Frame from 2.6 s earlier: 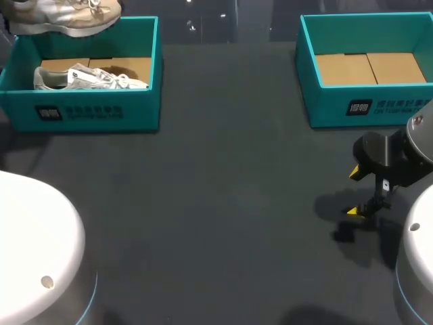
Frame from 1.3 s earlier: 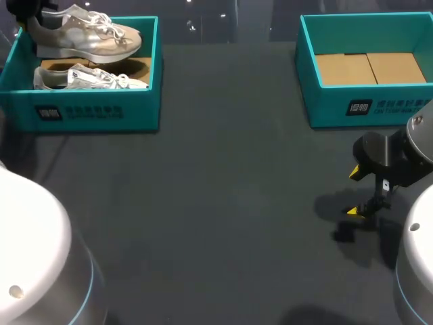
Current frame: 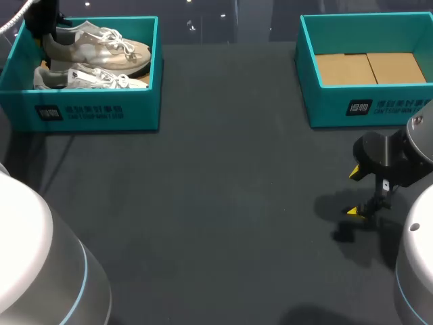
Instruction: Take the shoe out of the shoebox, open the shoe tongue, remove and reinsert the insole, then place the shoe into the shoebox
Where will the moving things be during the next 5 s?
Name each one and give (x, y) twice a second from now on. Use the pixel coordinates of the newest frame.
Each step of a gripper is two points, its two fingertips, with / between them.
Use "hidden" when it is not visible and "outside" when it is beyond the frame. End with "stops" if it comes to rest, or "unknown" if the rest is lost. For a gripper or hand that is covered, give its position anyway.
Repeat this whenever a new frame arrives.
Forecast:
robot's left gripper: (46, 47)/(41, 46) (49, 53)/(44, 52) (51, 55)/(42, 54) (63, 46)/(36, 45) (58, 33)/(26, 32) (47, 37)/(12, 36) (43, 54)/(7, 52) (47, 70)/(12, 68) (48, 81)/(18, 79) (50, 91)/(24, 88) (48, 95)/(27, 92)

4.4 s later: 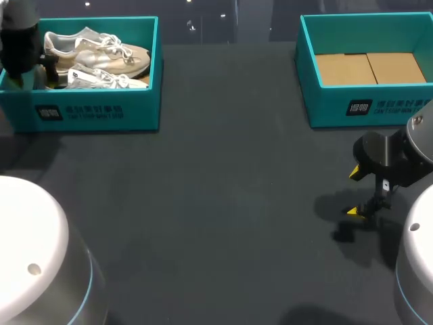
white sneaker with black logo: (91, 89) (91, 89) (89, 88) (81, 77) (71, 56) (69, 39) (88, 41) (128, 63) (174, 98) (219, 138) (233, 176)
robot's left gripper: (50, 89)/(22, 87) (48, 94)/(26, 92) (39, 94)/(33, 93) (30, 87)/(24, 87) (13, 59)/(8, 59) (5, 40)/outside (18, 37)/(13, 37) (59, 61)/(53, 60) (108, 92)/(103, 92) (149, 128)/(144, 127) (164, 162)/(159, 161)

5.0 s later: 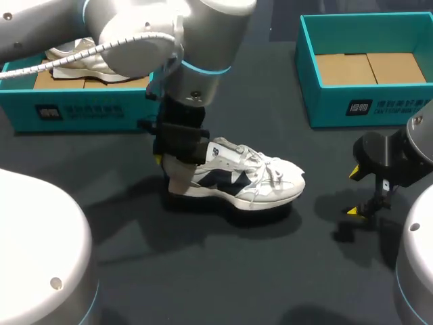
white sneaker with black logo: (233, 176) (238, 183) (243, 190) (248, 198) stops
robot's left gripper: (164, 162)/(159, 161) (165, 170)/(161, 169) (181, 186)/(176, 186) (184, 193)/(179, 193) (193, 195)/(174, 195) (201, 179)/(163, 184) (176, 166)/(137, 178) (139, 170)/(103, 190) (129, 171)/(100, 200) (121, 169)/(104, 203) (114, 172)/(111, 208)

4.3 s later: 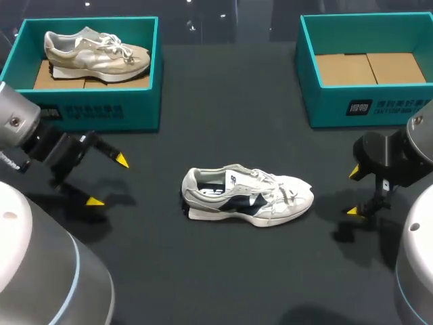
robot's left gripper: (125, 170)/(103, 203) (116, 168)/(109, 205) (117, 171)/(113, 207) (126, 169)/(120, 202) (130, 167)/(124, 197) (133, 166)/(127, 195) (152, 168)/(147, 196) (169, 173)/(163, 201) (182, 178)/(176, 206) (190, 180)/(184, 207) (197, 181)/(192, 208)

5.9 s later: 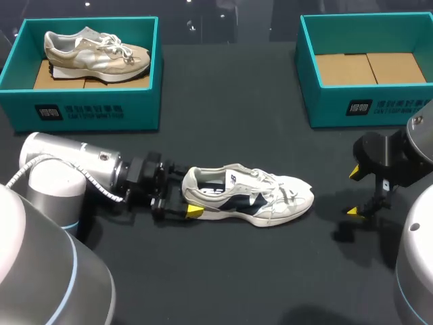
robot's right gripper: (351, 216)/(353, 184) (351, 216)/(353, 184) (351, 216)/(353, 184) (351, 216)/(353, 184) (350, 216)/(352, 184) (319, 198)/(335, 171) (292, 195)/(321, 174) (260, 187)/(298, 178) (239, 181)/(281, 183) (225, 175)/(267, 178) (211, 181)/(251, 182)

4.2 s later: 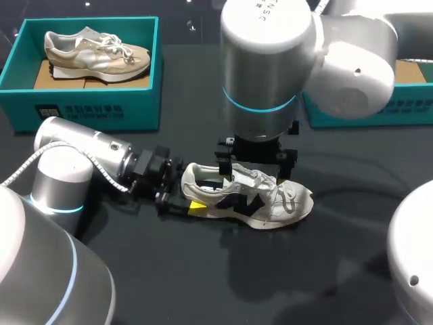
robot's right gripper: (231, 180)/(273, 183) (220, 176)/(260, 179) (208, 182)/(247, 181) (209, 186)/(246, 180) (220, 189)/(255, 179) (234, 190)/(259, 180) (238, 188)/(254, 182) (255, 180)/(256, 180) (272, 180)/(273, 180) (283, 184)/(289, 184) (292, 189)/(311, 188)

